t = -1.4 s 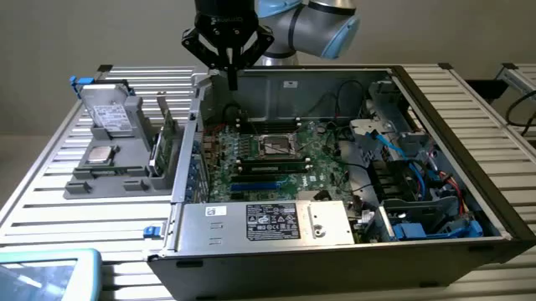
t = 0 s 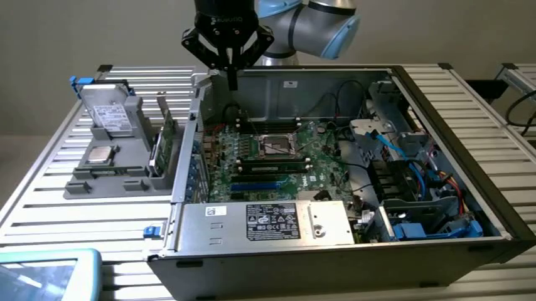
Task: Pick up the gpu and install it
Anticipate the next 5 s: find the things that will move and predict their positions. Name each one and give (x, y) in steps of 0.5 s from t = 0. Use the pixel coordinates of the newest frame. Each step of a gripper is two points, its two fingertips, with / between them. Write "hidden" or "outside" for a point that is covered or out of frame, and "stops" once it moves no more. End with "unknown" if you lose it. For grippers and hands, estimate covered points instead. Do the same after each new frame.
gripper: (232, 86)/(232, 86) (224, 86)/(224, 86) (210, 87)/(209, 87) (196, 87)/(196, 87) (183, 87)/(183, 87) (170, 87)/(170, 87) (157, 88)/(157, 88) (151, 89)/(151, 89) (143, 91)/(142, 91) (140, 94)/(139, 94) (138, 97)/(138, 97)

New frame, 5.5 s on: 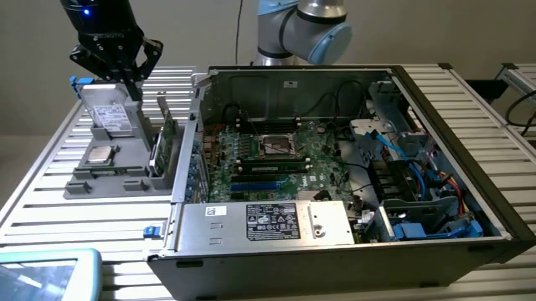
gripper: (138, 97)/(137, 97) (138, 97)/(137, 97) (138, 97)/(137, 97) (138, 97)/(137, 97) (137, 97)/(137, 97) (137, 97)/(137, 97) (143, 97)/(131, 98) (148, 97)/(128, 99) (147, 101)/(128, 102) (148, 105)/(129, 106) (150, 109)/(131, 110)

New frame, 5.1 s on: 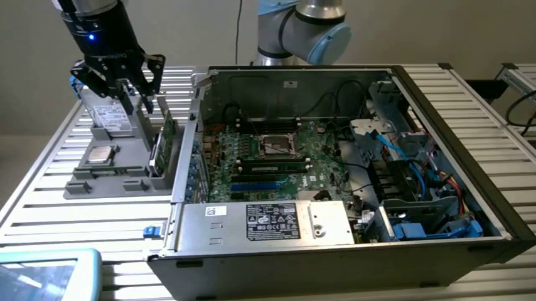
gripper: (150, 110)/(131, 111) (151, 114)/(133, 115) (153, 116)/(134, 118) (154, 120)/(136, 121) (156, 123)/(137, 125) (158, 127)/(136, 128) (159, 129)/(138, 130) (160, 130)/(139, 131) (161, 134)/(140, 135) (162, 137)/(141, 138) (166, 140)/(145, 141)

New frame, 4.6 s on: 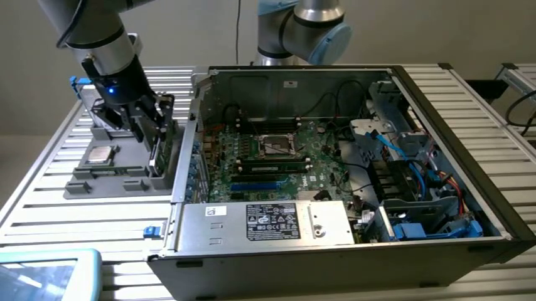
gripper: (162, 138)/(142, 139) (167, 141)/(147, 142) (168, 144)/(148, 145) (169, 145)/(149, 146) (169, 146)/(149, 147) (169, 147)/(149, 148) (169, 148)/(150, 149) (168, 149)/(152, 150) stops

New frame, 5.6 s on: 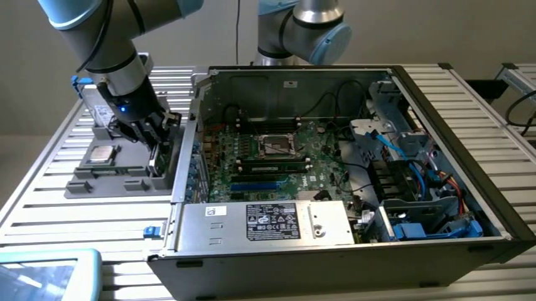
green graphics card: (162, 146) (160, 143) (158, 140) (155, 133) (153, 126) (150, 118) (148, 111) (146, 103) (145, 96) (144, 89) (148, 85)
gripper: (165, 150)/(157, 151) (163, 147)/(155, 148) (162, 145)/(154, 145) (159, 138)/(151, 138) (156, 130)/(147, 130) (152, 121)/(143, 121) (149, 112)/(139, 112) (145, 103)/(135, 103) (146, 94)/(136, 95) (146, 86)/(135, 86) (146, 80)/(134, 80)

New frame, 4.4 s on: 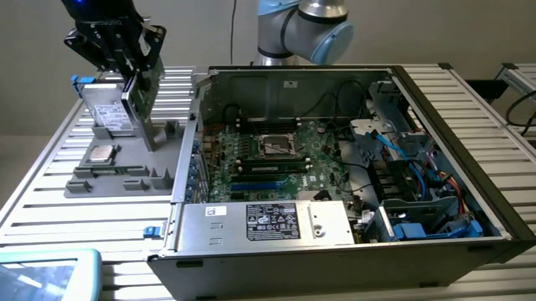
green graphics card: (143, 90) (147, 86) (152, 81) (156, 76) (164, 75) (175, 75) (187, 76) (198, 77) (212, 78) (227, 80) (238, 81)
gripper: (146, 87)/(135, 87) (146, 81)/(135, 81) (147, 75)/(135, 75) (157, 70)/(145, 70) (171, 71)/(159, 70) (183, 72)/(171, 71) (193, 73)/(181, 72) (206, 73)/(194, 73) (219, 74)/(207, 74) (233, 75)/(221, 74) (247, 75)/(235, 75)

